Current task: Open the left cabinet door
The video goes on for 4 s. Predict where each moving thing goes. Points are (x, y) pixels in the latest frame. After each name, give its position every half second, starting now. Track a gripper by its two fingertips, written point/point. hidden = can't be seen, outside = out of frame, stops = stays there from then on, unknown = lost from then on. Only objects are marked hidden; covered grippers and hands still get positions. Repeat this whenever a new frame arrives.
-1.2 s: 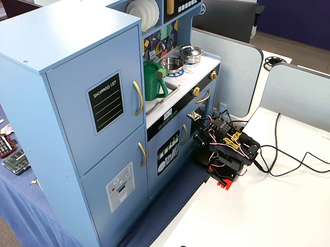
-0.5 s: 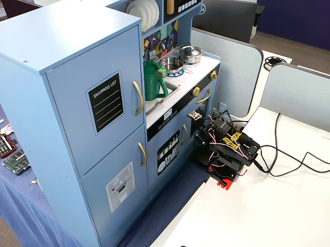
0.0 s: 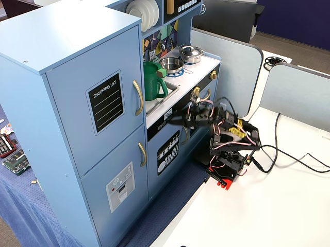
blue cabinet door with shopping list: (103, 99) (103, 99) (103, 99) (109, 103) (113, 107) (113, 107) (120, 115) (122, 119) (122, 120)
gripper: (167, 118)/(167, 119) (154, 95)/(153, 99) (141, 99)/(141, 104) (140, 113)/(141, 117) (160, 111)/(160, 113) (158, 98)/(158, 98) (154, 114)/(154, 114) (152, 120)/(152, 120) (176, 125)/(176, 125)

